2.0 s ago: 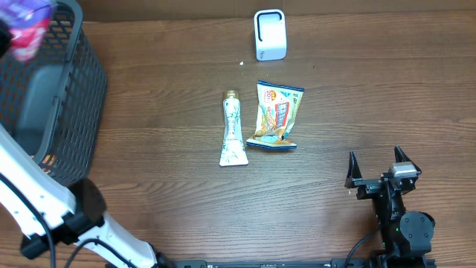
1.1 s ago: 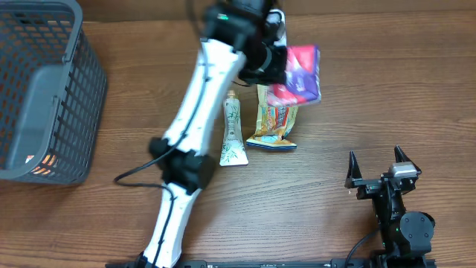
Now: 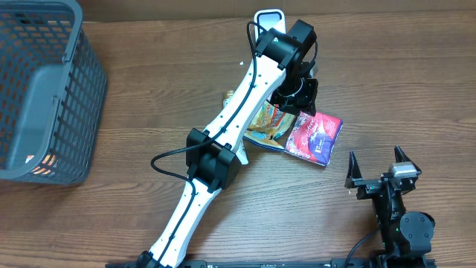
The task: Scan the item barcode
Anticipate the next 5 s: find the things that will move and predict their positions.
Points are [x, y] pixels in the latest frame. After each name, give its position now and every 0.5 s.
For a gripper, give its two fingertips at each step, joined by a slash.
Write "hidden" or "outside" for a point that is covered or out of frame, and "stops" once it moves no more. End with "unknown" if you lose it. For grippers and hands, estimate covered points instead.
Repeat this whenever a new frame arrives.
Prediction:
robot's left gripper: [301, 113]/[312, 113] [251, 72]/[283, 66] [103, 39]/[142, 15] outside outside/[14, 99] [26, 154]/[48, 125] [27, 160]/[46, 133] [38, 166]/[55, 140] [38, 173]/[51, 153] [45, 165]/[45, 165] [21, 149]/[21, 149]

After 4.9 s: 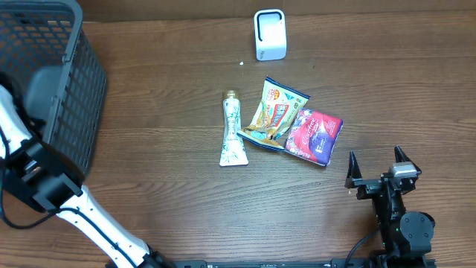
small orange packet: hidden hidden hidden [213, 101] [212, 122] [208, 137] [205, 141] stops
robot's left gripper: [34, 160]/[34, 160] outside [69, 39]/[70, 39] [211, 89]/[211, 89] [213, 124]/[213, 124] [203, 126]/[226, 127] [193, 108]/[232, 104] [91, 107]/[131, 77] stops
robot's right gripper: [349, 155]/[392, 149] [349, 155]/[392, 149] [349, 155]/[392, 149] [349, 155]/[392, 149] [349, 155]/[392, 149] [349, 155]/[392, 149] [349, 155]/[392, 149] [349, 155]/[392, 149] [335, 162]/[378, 141] [331, 171]/[372, 142] [322, 129]/[353, 109]

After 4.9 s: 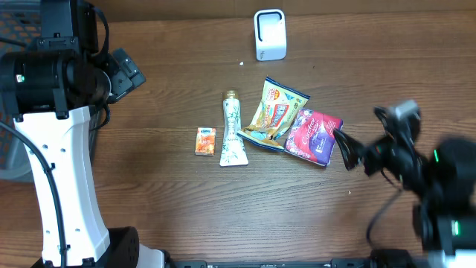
pink and purple pack: [314, 137] [314, 137] [314, 137] [314, 137] [313, 137] [317, 133] [325, 129] [333, 130] [329, 130] [323, 128] [309, 134]
robot's right gripper: [330, 134]/[366, 111] [309, 125]/[330, 116] [343, 107]/[381, 112] [328, 120]/[357, 131] [319, 134]/[340, 143] [321, 136]/[335, 143] [331, 142]/[331, 142] [358, 128]/[358, 128] [340, 131]/[340, 131] [342, 123]/[342, 123] [311, 134]/[318, 133]

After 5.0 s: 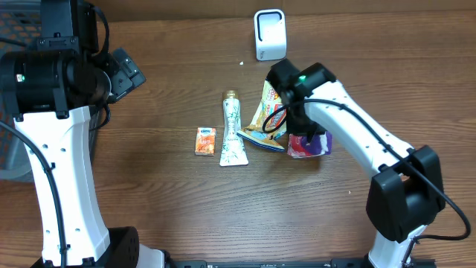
pink and purple pack: [309, 134] [301, 132] [302, 132] [302, 132] [303, 133] [299, 138] [296, 142] stops
yellow snack bag: [275, 115] [275, 115] [275, 115] [275, 116] [272, 118] [264, 126] [256, 133] [248, 138] [235, 137] [209, 133] [204, 132]
white tube with gold cap: [234, 130] [234, 130] [234, 130] [234, 130] [233, 130] [227, 131] [222, 132] [217, 133] [208, 132] [181, 126] [176, 125]
small orange packet: [205, 141] [205, 141] [205, 141] [205, 141] [205, 141] [202, 140] [199, 140] [196, 138] [187, 135] [159, 126] [154, 124]
robot's right gripper: [311, 134]/[318, 133] [270, 130]/[279, 129] [271, 118]/[279, 118] [274, 108]/[280, 108] [273, 120]/[279, 120] [241, 141]/[248, 140] [222, 139]/[227, 137] [277, 122]/[280, 121] [258, 144]/[262, 143] [228, 143]/[231, 142] [284, 111]/[291, 111]

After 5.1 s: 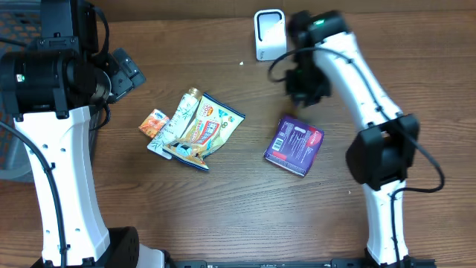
pink and purple pack: [294, 145] [294, 145] [294, 145] [292, 144] [286, 138] [283, 135] [281, 133] [275, 126] [275, 126] [264, 127] [266, 124]
robot's right gripper: [298, 108]/[305, 108] [335, 109]/[349, 112] [312, 143]/[332, 148] [300, 153]/[317, 161] [298, 131]/[308, 137] [304, 129]/[317, 135] [295, 138]/[310, 144] [295, 120]/[297, 121] [299, 120]/[307, 124] [276, 131]/[286, 134] [282, 130]/[282, 130]

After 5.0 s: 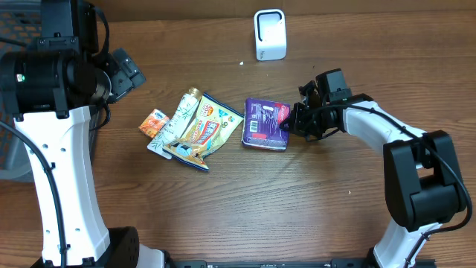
pink and purple pack: [266, 124] [265, 120] [266, 109] [280, 107] [280, 107] [282, 106] [298, 96] [328, 106] [346, 115] [339, 119] [330, 120]
robot's right gripper: [282, 130]/[282, 130] [280, 123]/[280, 123] [278, 106]/[278, 106] [286, 102]/[292, 103] [293, 98]/[318, 100] [284, 110]/[298, 112] [300, 107]/[301, 107] [348, 99]/[349, 99] [360, 113]/[361, 113] [350, 117]/[351, 117] [319, 130]/[337, 123]

